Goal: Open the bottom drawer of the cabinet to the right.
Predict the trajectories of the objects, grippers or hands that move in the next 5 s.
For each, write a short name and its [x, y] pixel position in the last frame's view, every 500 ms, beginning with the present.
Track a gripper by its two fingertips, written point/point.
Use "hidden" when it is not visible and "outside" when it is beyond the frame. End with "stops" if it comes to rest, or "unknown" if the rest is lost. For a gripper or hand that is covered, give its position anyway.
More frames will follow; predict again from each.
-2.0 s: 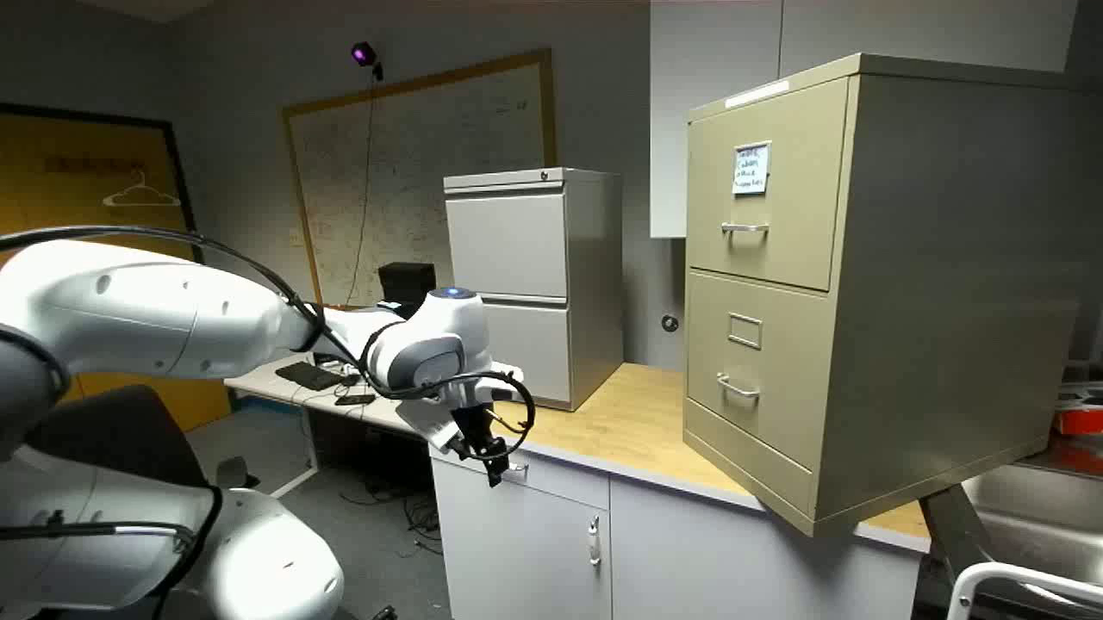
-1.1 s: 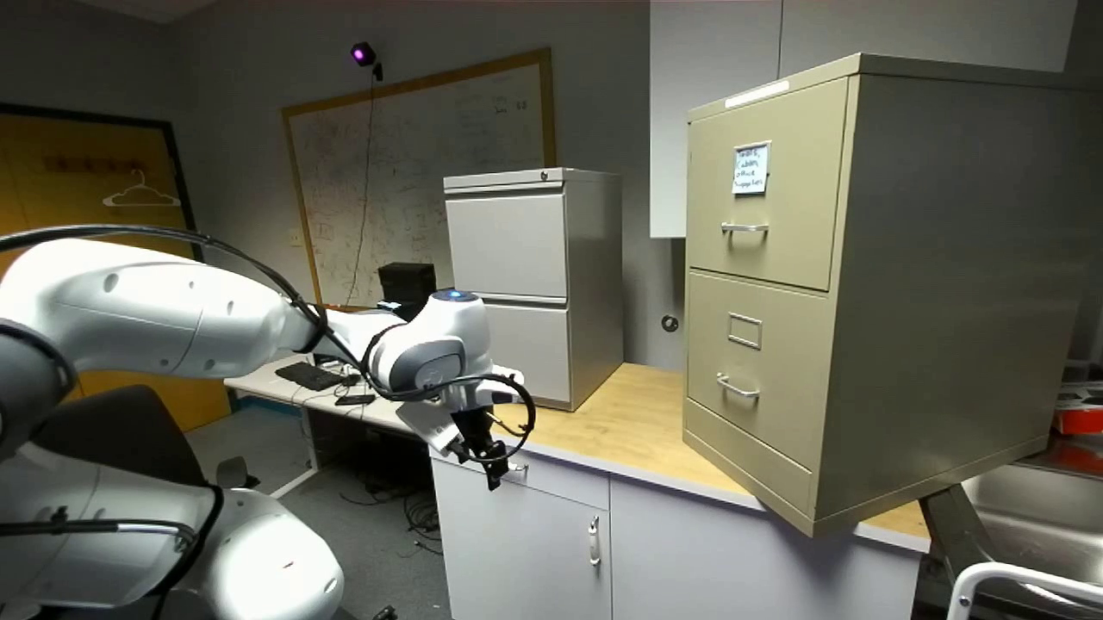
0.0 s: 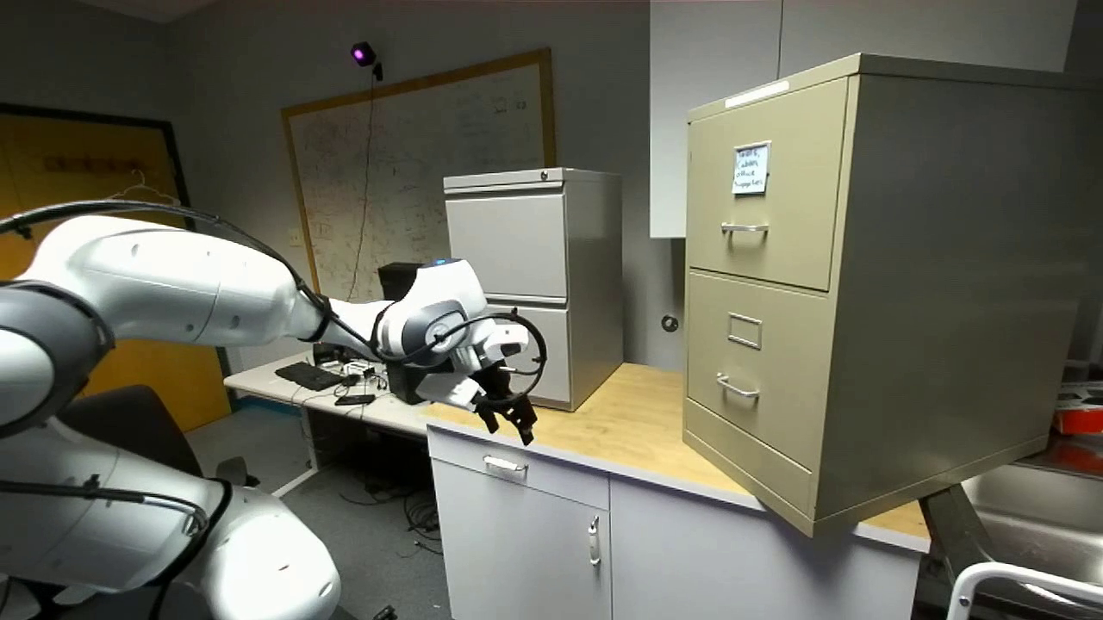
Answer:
gripper: [529, 442]/[497, 431] [558, 393]/[525, 399] [586, 364]/[552, 379] [642, 352]/[610, 376] [693, 350]/[660, 377] [716, 368]/[684, 395] [727, 385]/[694, 411] [745, 379]/[712, 406] [746, 388]/[712, 414] [746, 395]/[719, 415] [744, 394]/[735, 401]

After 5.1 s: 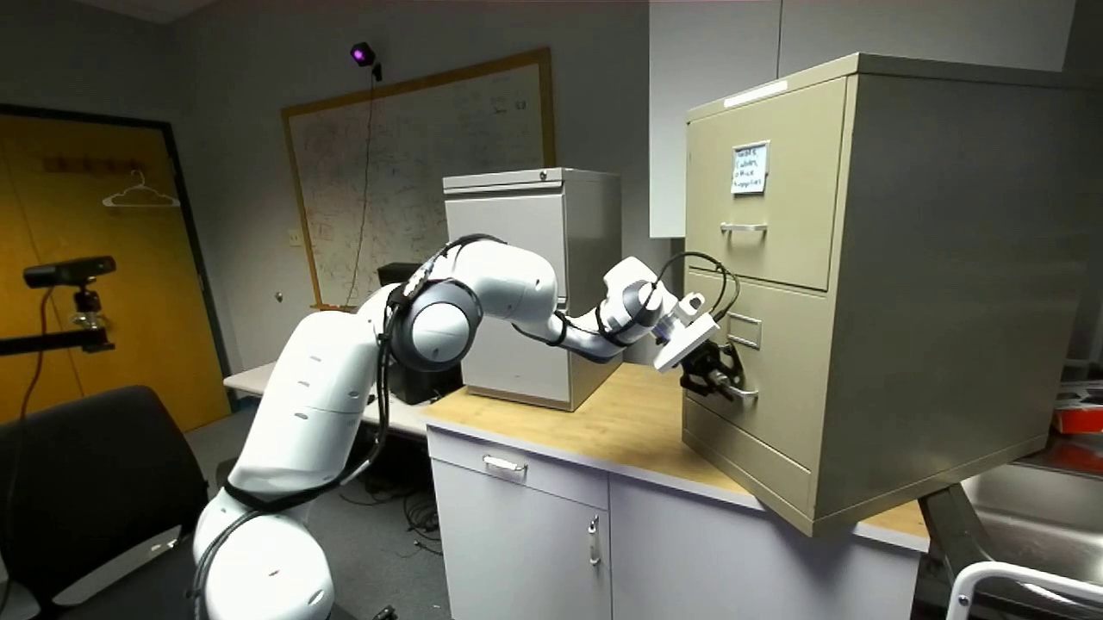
beige file cabinet drawer: [755, 369] [752, 370] [744, 374] [730, 381] [716, 388] [707, 391] [701, 393] stops
gripper: [743, 395]/[735, 400] [741, 395]/[734, 400] [727, 398]/[720, 403] [701, 404]/[694, 409] [670, 412]/[662, 416] [648, 416]/[640, 421] [633, 420]/[621, 426] [617, 424]/[580, 442] [616, 424]/[575, 443] [615, 423]/[574, 440] [609, 414]/[570, 428]

